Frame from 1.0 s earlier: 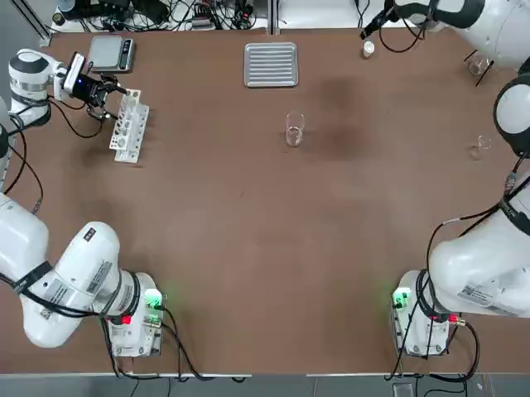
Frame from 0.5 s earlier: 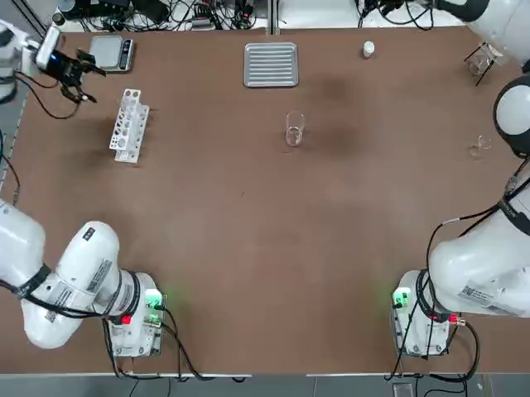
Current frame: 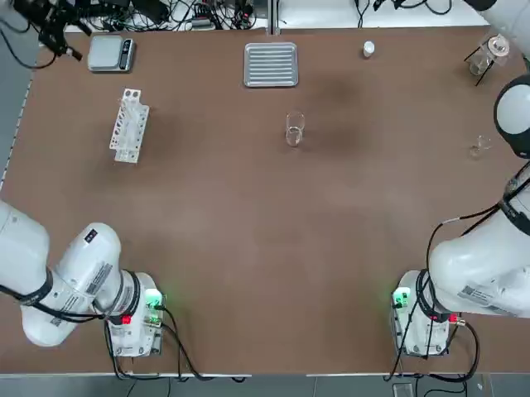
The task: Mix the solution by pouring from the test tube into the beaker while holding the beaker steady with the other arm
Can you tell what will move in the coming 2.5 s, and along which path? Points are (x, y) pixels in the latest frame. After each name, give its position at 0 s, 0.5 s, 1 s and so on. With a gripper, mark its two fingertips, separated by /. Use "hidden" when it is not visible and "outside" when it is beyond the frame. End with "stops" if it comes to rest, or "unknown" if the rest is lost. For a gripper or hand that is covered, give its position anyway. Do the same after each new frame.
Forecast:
right gripper: (375, 11)/(396, 8) (395, 7)/(417, 2) (418, 3)/(443, 0) outside (428, 7)/(459, 5) (431, 5)/(463, 3)

